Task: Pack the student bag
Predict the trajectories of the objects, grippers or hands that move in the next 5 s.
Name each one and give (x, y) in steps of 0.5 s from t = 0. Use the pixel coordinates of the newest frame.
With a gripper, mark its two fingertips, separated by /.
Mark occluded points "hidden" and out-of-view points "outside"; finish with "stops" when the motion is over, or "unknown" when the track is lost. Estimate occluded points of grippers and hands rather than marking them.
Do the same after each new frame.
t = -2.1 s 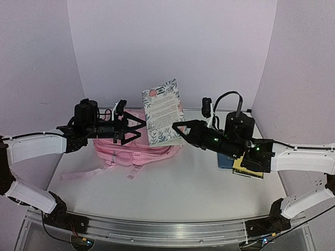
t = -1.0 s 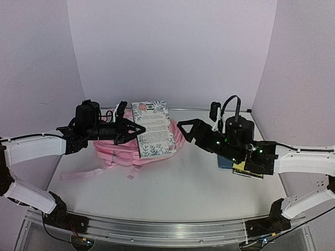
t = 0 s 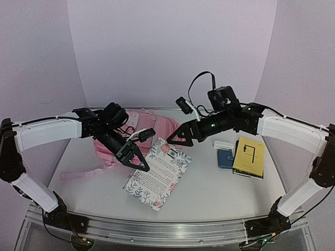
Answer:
floral paperback book: (158, 174) (159, 176) (161, 167) (198, 119) (211, 118) (215, 118) (216, 120) (218, 122) (219, 123) stops
pink backpack: (137, 138) (137, 138) (137, 138) (137, 138) (137, 138) (138, 138) (139, 138) (139, 138) (134, 142) (129, 146) (128, 148)
left gripper: (149, 169)/(148, 171) (150, 170)/(149, 172) (156, 162)/(155, 164) (169, 134)/(167, 137) (177, 140)/(174, 146) (180, 143)/(176, 148) (182, 142)/(177, 146) (181, 142)/(177, 147) (169, 153)/(165, 156) (166, 158)/(162, 161) (168, 159)/(163, 162)
right gripper: (167, 139)/(168, 143) (168, 152)/(170, 155) (170, 150)/(172, 153) (206, 110)/(207, 113) (218, 110)/(219, 113) (221, 111)/(222, 114) (223, 114)/(224, 116) (224, 115)/(226, 117) (226, 116)/(227, 119) (225, 118)/(227, 120) (225, 119)/(226, 121)

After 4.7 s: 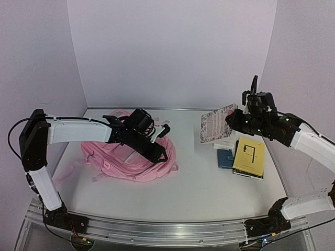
floral paperback book: (218, 124) (218, 126) (218, 127) (218, 127) (212, 130) (200, 135) (177, 142) (155, 149) (137, 154) (135, 154) (129, 150)
left gripper: (168, 159)/(163, 162) (168, 159)/(162, 162) (168, 159)/(162, 162) (167, 159)/(160, 162) (162, 146)/(157, 151) (157, 132)/(153, 136) (153, 127)/(151, 131) (150, 122)/(148, 125) (147, 118)/(146, 120) (146, 116)/(145, 119) (147, 121)/(146, 124)
right gripper: (225, 118)/(226, 121) (225, 119)/(226, 122) (225, 120)/(226, 123) (225, 121)/(226, 123) (220, 123)/(221, 125) (209, 127)/(210, 129) (188, 132)/(189, 135) (166, 138)/(167, 141) (149, 145)/(150, 148) (146, 156)/(147, 159) (148, 153)/(150, 158)

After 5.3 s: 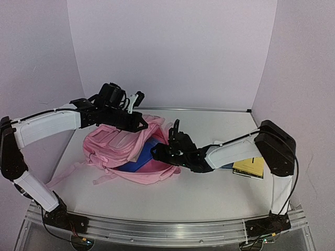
pink backpack: (131, 148) (132, 146) (132, 145) (132, 144) (133, 144) (134, 142) (137, 139) stops
left gripper: (148, 125)/(147, 128) (165, 138)/(164, 140) (138, 119)/(137, 122) (99, 133)/(91, 143) (96, 148)/(88, 158) (98, 150)/(94, 156) (102, 144)/(100, 147) (105, 141)/(104, 143) stops
right gripper: (151, 150)/(153, 156) (179, 140)/(180, 149) (161, 145)/(164, 155) (120, 166)/(124, 173) (119, 174)/(124, 180) (128, 173)/(131, 179) (134, 163)/(137, 171) (128, 160)/(131, 168) (124, 161)/(127, 169) (127, 161)/(126, 170) (132, 163)/(131, 173)

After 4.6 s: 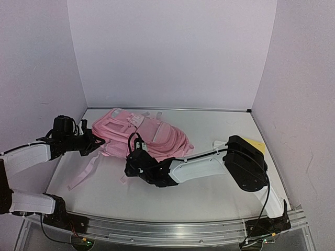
left gripper: (105, 141)/(105, 143) (103, 141)/(103, 143) (103, 140)/(102, 142) (106, 135)/(105, 137) (108, 134)/(107, 135) (108, 134)/(108, 136) (107, 135)/(106, 136) (110, 138)/(106, 143) (113, 141)/(105, 150) (122, 147)/(113, 157) (135, 154)/(125, 166)
right gripper: (127, 161)/(126, 170) (133, 164)/(132, 174) (136, 165)/(135, 175) (124, 160)/(127, 169) (123, 158)/(125, 167) (127, 158)/(126, 167) (141, 158)/(141, 167) (139, 164)/(139, 171) (136, 170)/(136, 174) stops

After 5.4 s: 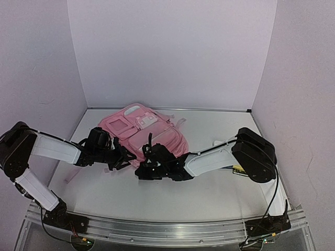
pink backpack: (142, 137) (142, 138) (138, 138) (137, 139) (136, 141) (136, 142) (137, 142) (138, 143) (137, 143) (134, 143) (134, 144)
left gripper: (137, 157)/(131, 164) (136, 159)/(135, 161) (124, 156)/(124, 158) (135, 158)/(134, 161) (145, 160)/(144, 163) (152, 163)/(150, 166) (151, 162)/(146, 167) (150, 160)/(140, 169) (144, 162)/(136, 170) (132, 168)/(129, 172) (138, 165)/(135, 168)
right gripper: (136, 171)/(136, 174) (146, 169)/(146, 173) (154, 166)/(154, 170) (154, 166)/(155, 169) (154, 165)/(155, 168) (155, 165)/(156, 167) (158, 165)/(159, 167) (161, 164)/(163, 167) (165, 162)/(166, 165) (167, 161)/(169, 164) (171, 159)/(172, 161)

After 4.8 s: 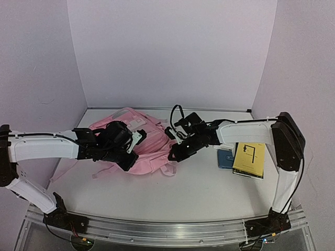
pink backpack: (132, 142) (136, 146) (138, 149) (141, 150) (140, 149) (136, 149) (134, 148) (133, 151) stops
left gripper: (129, 167)/(126, 171) (156, 159)/(153, 162) (178, 161)/(176, 163) (177, 164)/(167, 169) (166, 166)/(160, 171) (151, 172)/(147, 176) (143, 169)/(139, 173) (139, 177)/(136, 180) (139, 179)/(136, 182) stops
right gripper: (168, 157)/(170, 160) (176, 162)/(177, 164) (180, 165)/(182, 167) (182, 165)/(184, 168) (178, 162)/(180, 165) (182, 153)/(183, 156) (179, 149)/(180, 152) (163, 161)/(163, 163) (159, 165)/(159, 167) (156, 168)/(156, 170) (154, 173)/(155, 175)

